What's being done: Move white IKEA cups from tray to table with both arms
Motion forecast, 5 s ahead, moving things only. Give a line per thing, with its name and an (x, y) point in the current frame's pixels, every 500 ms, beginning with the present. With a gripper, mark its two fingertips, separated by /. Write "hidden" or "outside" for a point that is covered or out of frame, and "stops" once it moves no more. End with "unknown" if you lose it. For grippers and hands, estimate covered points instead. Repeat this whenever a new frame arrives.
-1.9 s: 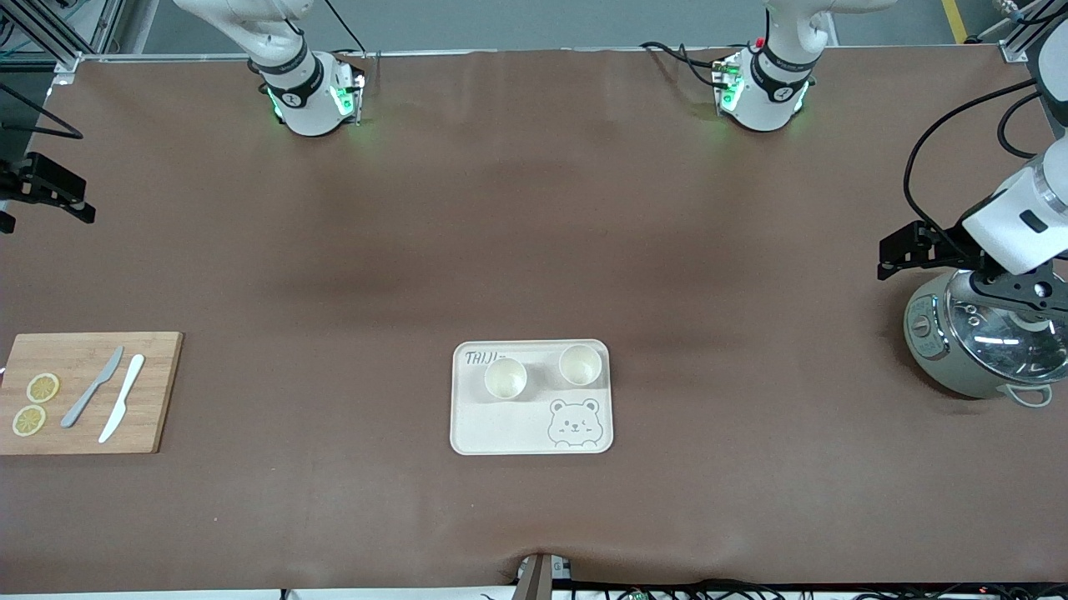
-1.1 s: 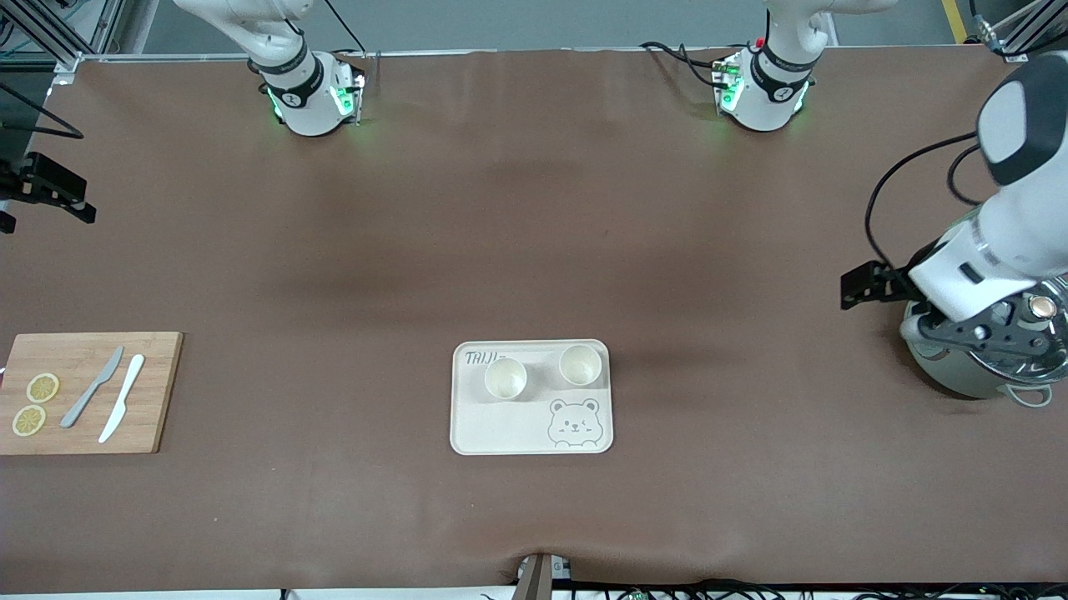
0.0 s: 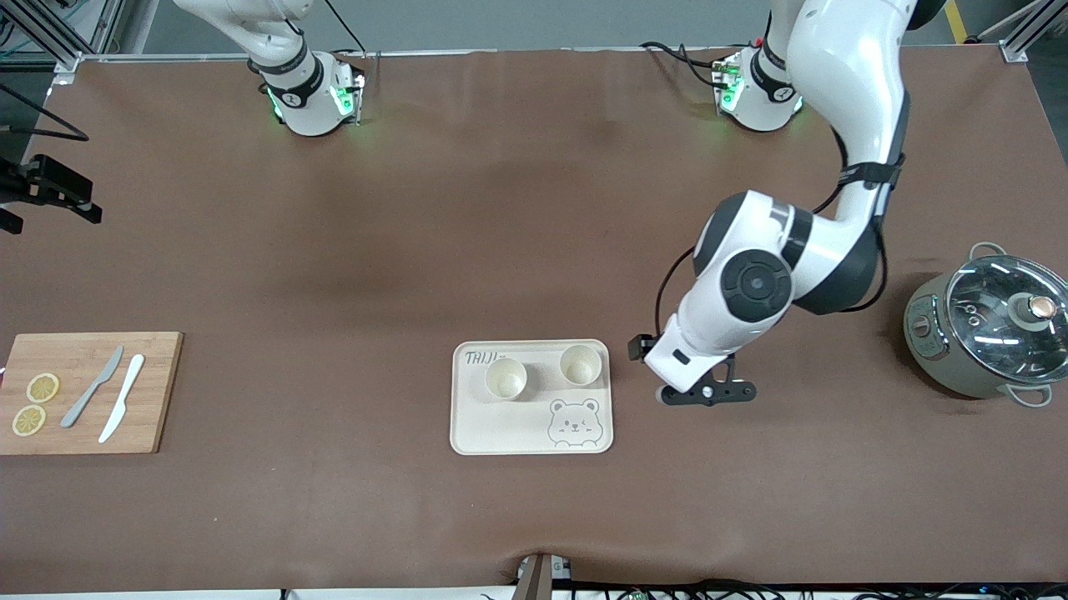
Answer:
white cup: (579, 363) (579, 363) (579, 363) (579, 363) (580, 365) (581, 370) (604, 356) (673, 308) (800, 268) (830, 270) (807, 288)
robot's left gripper: (642, 357)/(696, 354) (592, 370)/(641, 362) (589, 374)/(635, 366) (584, 374)/(630, 366) (577, 377)/(615, 368) (592, 375)/(598, 373) (604, 371)/(606, 371) (686, 308)/(689, 308) (825, 272)/(827, 272) (843, 279)/(845, 279) (815, 295)/(816, 295)
robot's right gripper: (24, 227)/(98, 218) (68, 252)/(123, 239) (180, 283)/(239, 274) (322, 307)/(380, 308) (377, 330)/(432, 331) (426, 347)/(477, 347) (446, 364)/(495, 364) (446, 372)/(494, 372) (451, 377)/(497, 377) (463, 375)/(508, 374) (469, 376)/(509, 375)

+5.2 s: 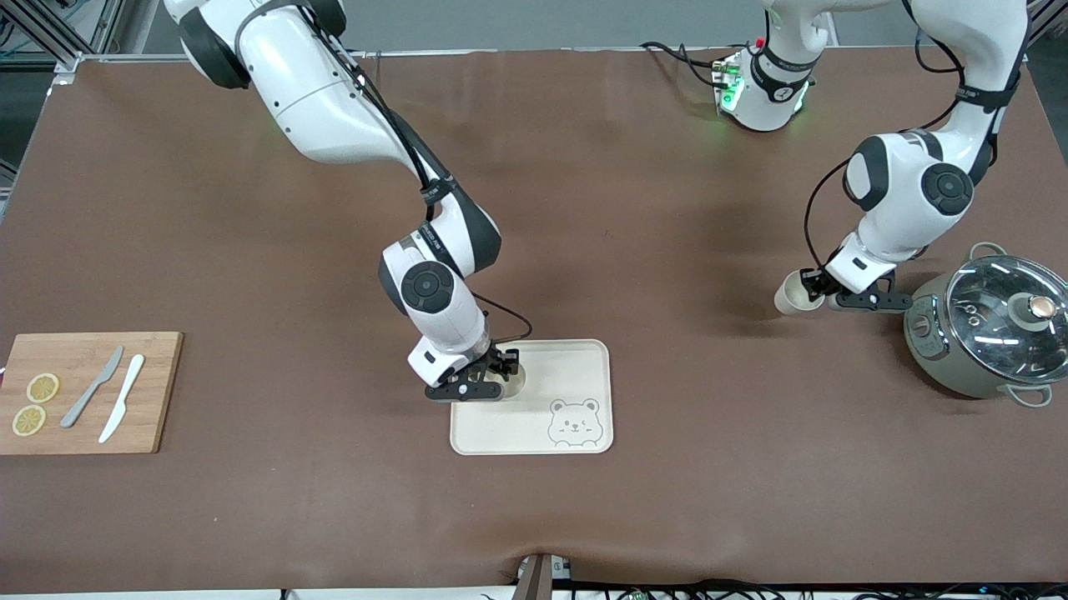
white cup: (506, 378) (507, 372) (504, 367) (417, 375) (332, 374) (288, 366) (264, 361) (249, 357) (255, 360) (262, 363) (267, 365)
robot's left gripper: (811, 299)/(812, 299) (804, 305)/(806, 305) (786, 304)/(811, 306) (793, 294)/(838, 297) (828, 323)/(880, 326) (828, 364)/(884, 364) (865, 314)/(930, 315) (935, 262)/(1010, 267) (934, 239)/(1010, 246) (914, 239)/(988, 246) (886, 235)/(960, 245)
robot's right gripper: (475, 377)/(505, 376) (490, 378)/(493, 378) (485, 372)/(487, 372) (387, 387)/(388, 387) (306, 382)/(307, 382) (259, 376)/(261, 375) (227, 365)/(228, 365) (228, 368)/(229, 367) (232, 370)/(233, 369) (243, 374)/(244, 374) (248, 375)/(250, 374)

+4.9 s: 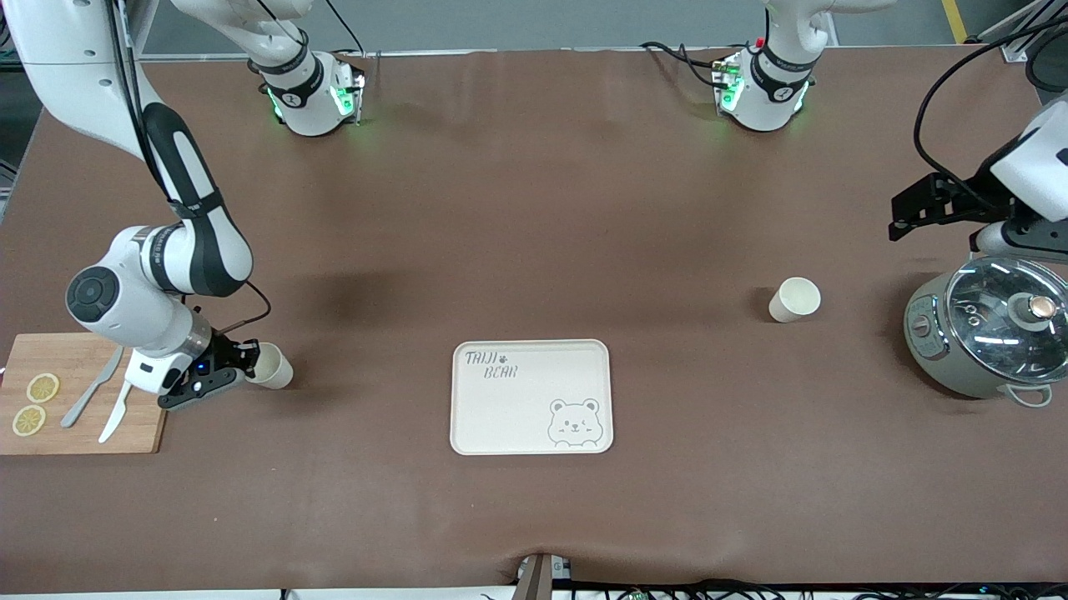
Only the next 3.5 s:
robot's left gripper: (892, 235)/(966, 245) (883, 233)/(956, 245) (868, 236)/(940, 248) (869, 236)/(942, 249) (875, 236)/(949, 248) stops
robot's right gripper: (247, 374)/(249, 374) (253, 375)/(254, 374) (242, 380)/(266, 371) (209, 370)/(257, 355) (104, 302)/(167, 290) (24, 215)/(97, 211) (26, 206)/(97, 204) (19, 199)/(90, 199)

